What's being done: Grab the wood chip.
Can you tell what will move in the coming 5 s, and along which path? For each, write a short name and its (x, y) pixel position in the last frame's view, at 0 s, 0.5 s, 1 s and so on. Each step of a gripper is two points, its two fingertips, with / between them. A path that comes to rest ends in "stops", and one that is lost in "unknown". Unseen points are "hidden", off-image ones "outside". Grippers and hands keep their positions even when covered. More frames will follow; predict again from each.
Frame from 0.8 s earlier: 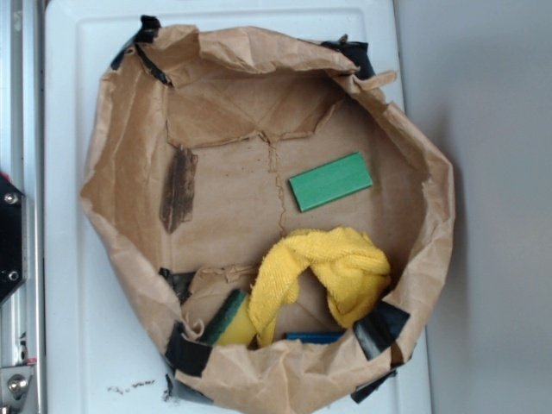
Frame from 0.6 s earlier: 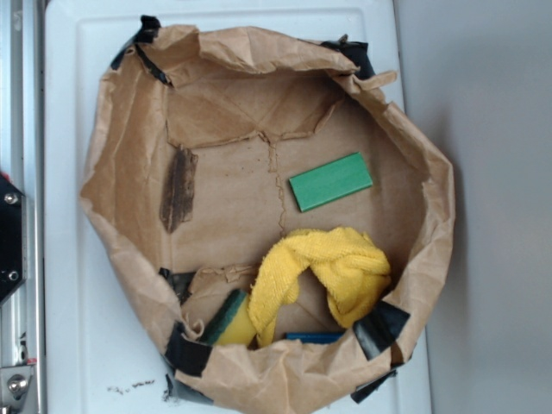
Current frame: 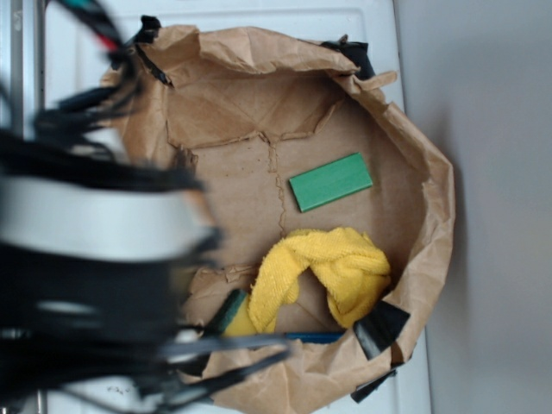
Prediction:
robot's right gripper: (106, 210)/(140, 338) (212, 180)/(271, 278) (206, 180)/(270, 268) (188, 167)/(265, 219) (187, 167)/(264, 218) (182, 177)/(251, 230) (178, 168)/(238, 223) (180, 166)/(234, 221) (135, 154)/(190, 211) (89, 140)/(144, 201) (82, 139)/(138, 198)

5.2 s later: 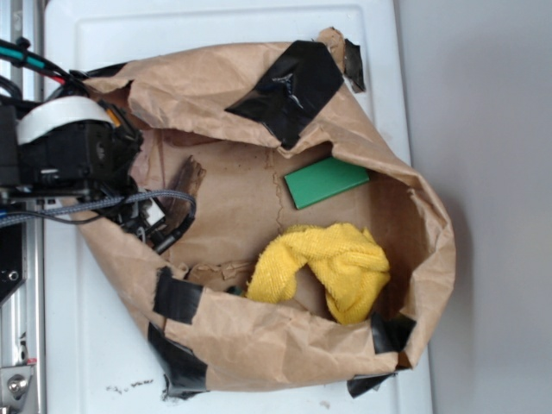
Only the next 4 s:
brown wood chip: (181, 196) (183, 196) (189, 197) (189, 197) (189, 197) (184, 193) (166, 185) (158, 193) (150, 201)
yellow cloth: (319, 268) (322, 271) (332, 276) stops
robot's right gripper: (82, 139)/(137, 198) (83, 139)/(138, 198) (195, 159)/(255, 212) (208, 157)/(265, 212) (169, 126)/(222, 184) (153, 122)/(203, 181) (162, 132)/(192, 170) (160, 138)/(183, 163) (161, 147)/(190, 169)

